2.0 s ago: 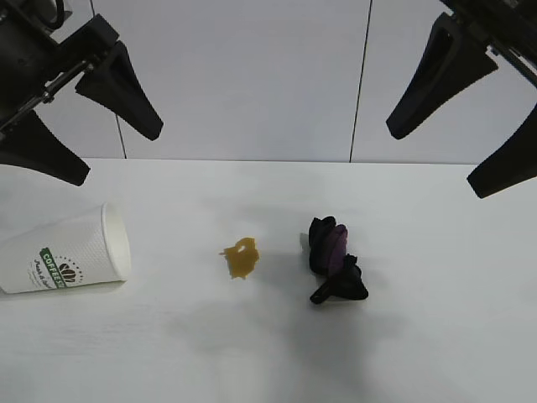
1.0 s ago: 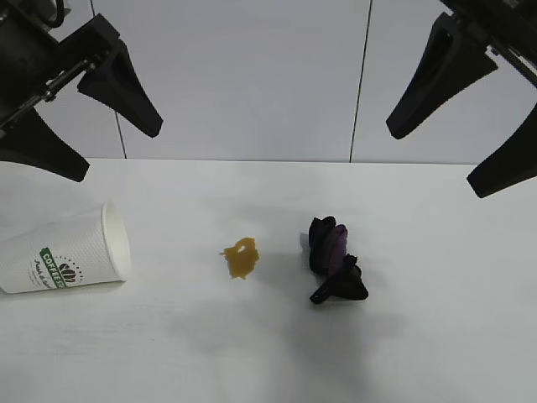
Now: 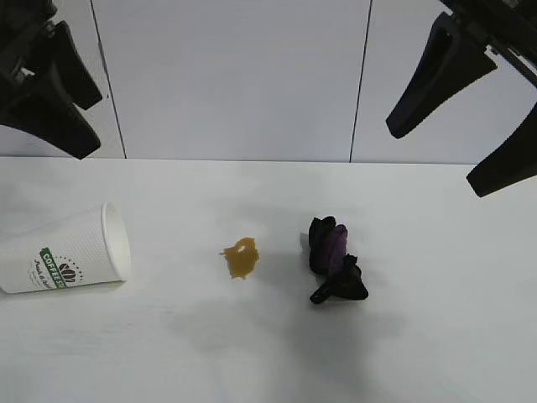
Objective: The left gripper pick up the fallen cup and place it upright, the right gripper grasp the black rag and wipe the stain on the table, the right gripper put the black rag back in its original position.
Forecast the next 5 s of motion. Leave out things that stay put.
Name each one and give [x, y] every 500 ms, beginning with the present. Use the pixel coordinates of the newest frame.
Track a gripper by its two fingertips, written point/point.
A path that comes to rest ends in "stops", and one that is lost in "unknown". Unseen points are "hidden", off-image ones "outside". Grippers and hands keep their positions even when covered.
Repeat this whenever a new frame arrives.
white paper coffee cup: [64, 251] [64, 251] [64, 251] [64, 251] [65, 253] [78, 238] [149, 169] [155, 111] [143, 115] [130, 172] [119, 197]
robot's left gripper: [97, 118]/[88, 153] [79, 136]/[63, 175] [72, 204]/[57, 245] [98, 223]/[84, 266] [105, 235]/[93, 277] [113, 238]/[106, 270] [176, 157]/[184, 180] [191, 75]/[196, 86] [165, 97]/[165, 113] [153, 147]/[160, 169] [141, 178]/[147, 205]

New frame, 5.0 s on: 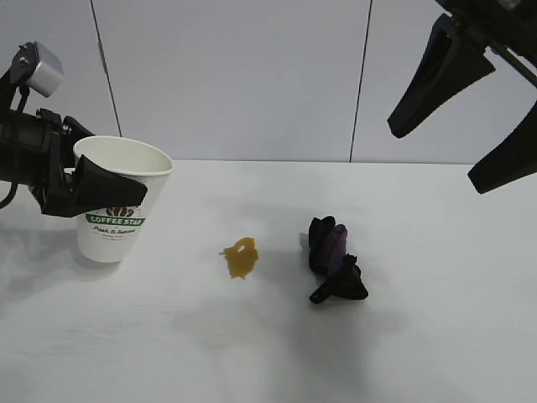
white paper coffee cup: [119, 197] [128, 216] [121, 226] [113, 229] [107, 229] stops
robot's left gripper: [141, 178]/[147, 205] [151, 203]/[157, 229] [151, 201]/[158, 232] [143, 189]/[152, 219] [125, 188]/[135, 215] [103, 156]/[117, 180] outside outside stops

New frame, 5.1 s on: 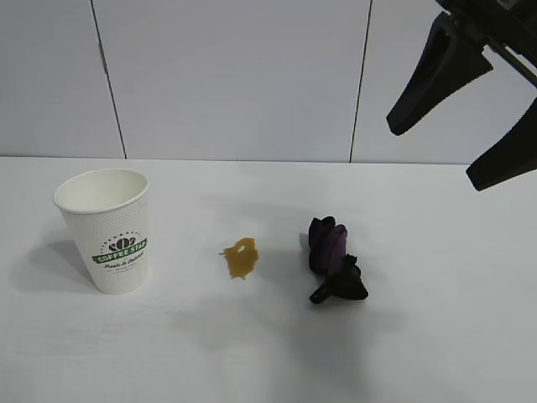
black and purple rag: [336, 262] [336, 262] [336, 262] [336, 262] [336, 262] [336, 262] [336, 262] [336, 262] [337, 263] [332, 274] [278, 274]
robot's right gripper: [413, 146]/[463, 180] [418, 149]/[468, 181] [409, 183]/[458, 205] [360, 201]/[403, 210] [320, 247]/[362, 247] [312, 245]/[349, 246] [315, 246]/[352, 246] [316, 249]/[352, 250] [332, 255]/[339, 255] [328, 266]/[334, 266] [258, 263]/[264, 264]

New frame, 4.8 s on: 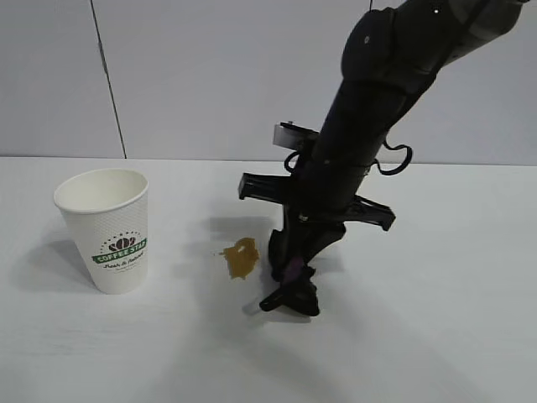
black and purple rag: [291, 275] [249, 271] [218, 267] [239, 261] [284, 252] [264, 249] [222, 248] [248, 251] [324, 257] [266, 242] [232, 253]
robot's right gripper: [289, 266]/[295, 267] [217, 246]/[223, 247] [215, 257]/[221, 258] [234, 254]/[239, 255] [279, 247]/[284, 248] [281, 227]/[286, 228] [213, 231]/[219, 232] [240, 239]/[246, 240] [317, 242]/[323, 242] [285, 232]/[290, 233] [225, 247]/[230, 248]

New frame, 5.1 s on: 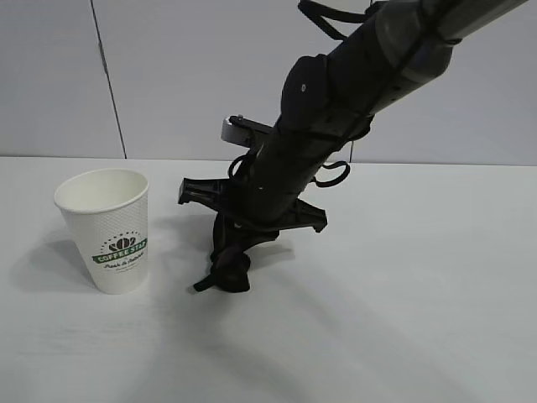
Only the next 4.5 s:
black and purple rag: [228, 256] [275, 245] [325, 248] [332, 267] stops
robot's right gripper: [227, 248]/[233, 249] [273, 244]/[279, 245] [328, 231]/[335, 231] [310, 257]/[353, 259] [306, 168]/[355, 176] outside outside stops

